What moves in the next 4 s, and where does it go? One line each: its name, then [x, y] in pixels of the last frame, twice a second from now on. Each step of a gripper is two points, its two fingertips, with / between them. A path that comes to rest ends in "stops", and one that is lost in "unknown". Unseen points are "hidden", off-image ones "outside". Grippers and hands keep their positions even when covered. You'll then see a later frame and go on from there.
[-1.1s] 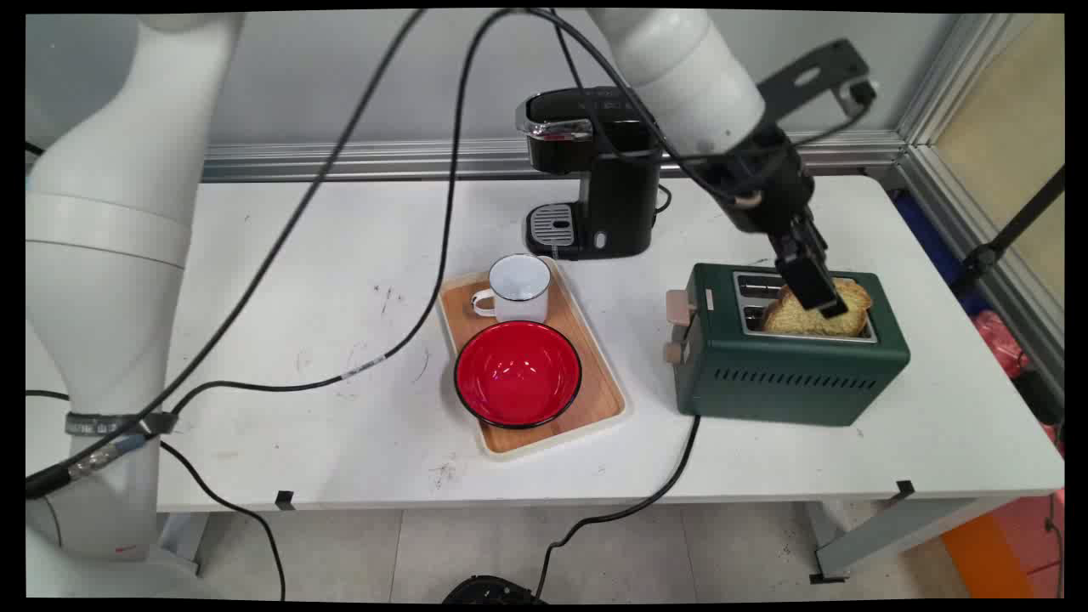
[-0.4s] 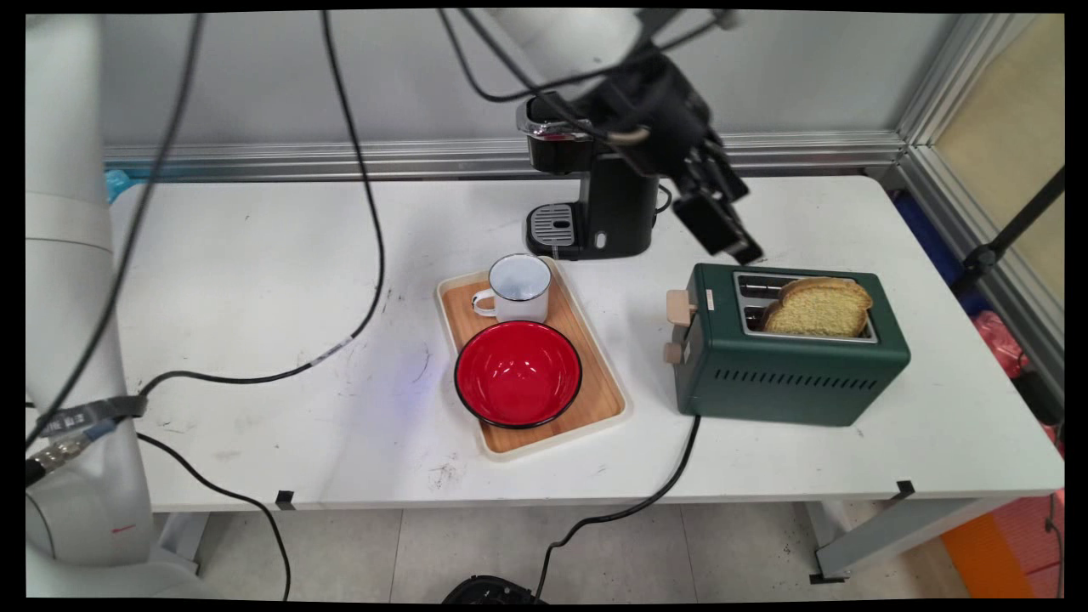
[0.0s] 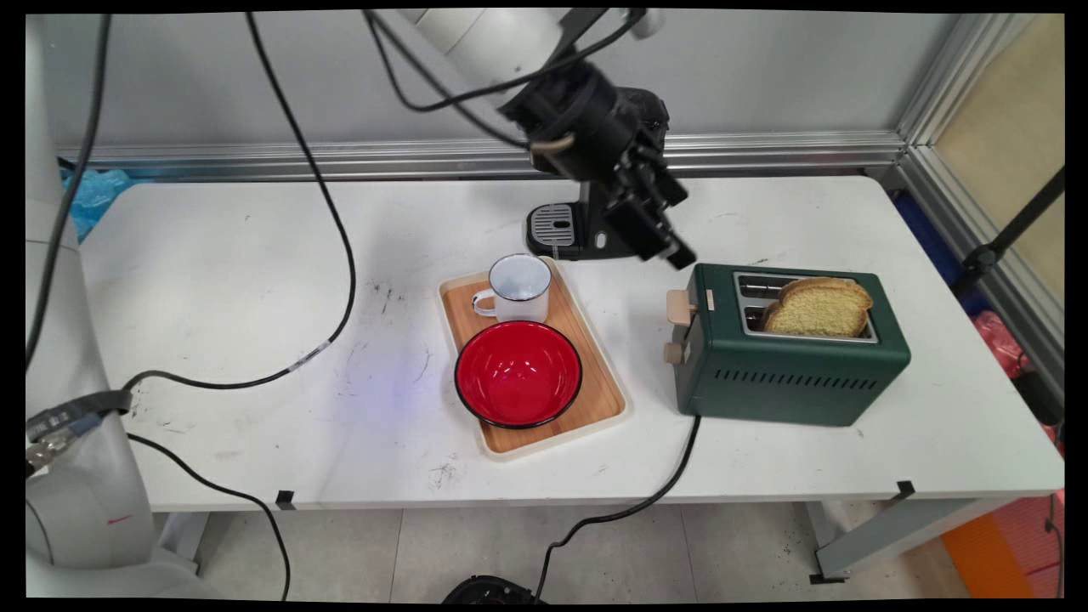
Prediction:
slice of bread: [818, 315] [818, 315] [818, 315] [818, 315] [818, 315] [817, 316] [812, 322] [811, 330] [811, 337]
beige toaster lever: [678, 306] [678, 306] [678, 306] [678, 306] [678, 306] [678, 312] [678, 323] [676, 335] [675, 342]
black robot gripper: [685, 264]/[680, 197] [656, 297]/[654, 231] [655, 313]/[653, 245] [666, 302]/[666, 270] [675, 294]/[673, 286] [679, 307]/[677, 298] [680, 318]/[678, 309] [678, 329]/[677, 321] [678, 335]/[677, 326]

